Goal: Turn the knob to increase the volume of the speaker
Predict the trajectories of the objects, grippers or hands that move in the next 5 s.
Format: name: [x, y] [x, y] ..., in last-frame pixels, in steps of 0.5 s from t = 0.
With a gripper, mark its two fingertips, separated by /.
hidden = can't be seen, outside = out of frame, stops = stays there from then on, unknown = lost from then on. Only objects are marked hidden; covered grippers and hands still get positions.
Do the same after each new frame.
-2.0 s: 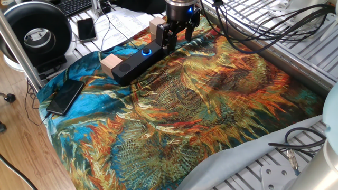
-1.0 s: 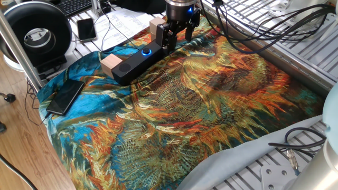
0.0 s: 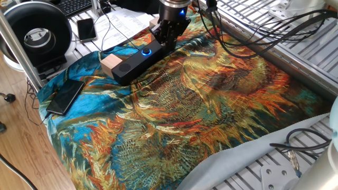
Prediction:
gripper: [167, 49]/[167, 48] [166, 48]/[167, 47] [165, 47]/[166, 46] [157, 45]/[158, 44] [154, 41]/[154, 41] [152, 39]/[152, 39] [145, 38]/[147, 37] [147, 41]/[155, 38] [147, 45]/[154, 41] [150, 41]/[158, 34] [148, 38]/[155, 30]

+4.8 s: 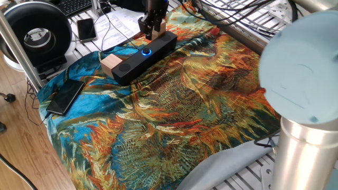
gripper: [149, 39]/[157, 31] [146, 37]/[154, 29] [143, 40]/[151, 32] [143, 44]/[150, 36] [148, 46]/[156, 37] [147, 45]/[155, 36] [142, 46]/[150, 39] [143, 48]/[150, 40] [144, 48]/[151, 40] [143, 49]/[150, 41] [143, 51]/[150, 44]

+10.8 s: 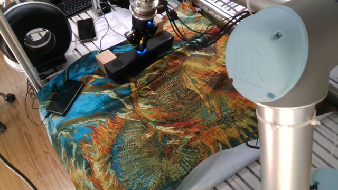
gripper: [138, 49]/[143, 47] [138, 49]/[143, 48] [137, 46]/[142, 44] [135, 46]/[144, 44] [140, 48]/[148, 45] stops

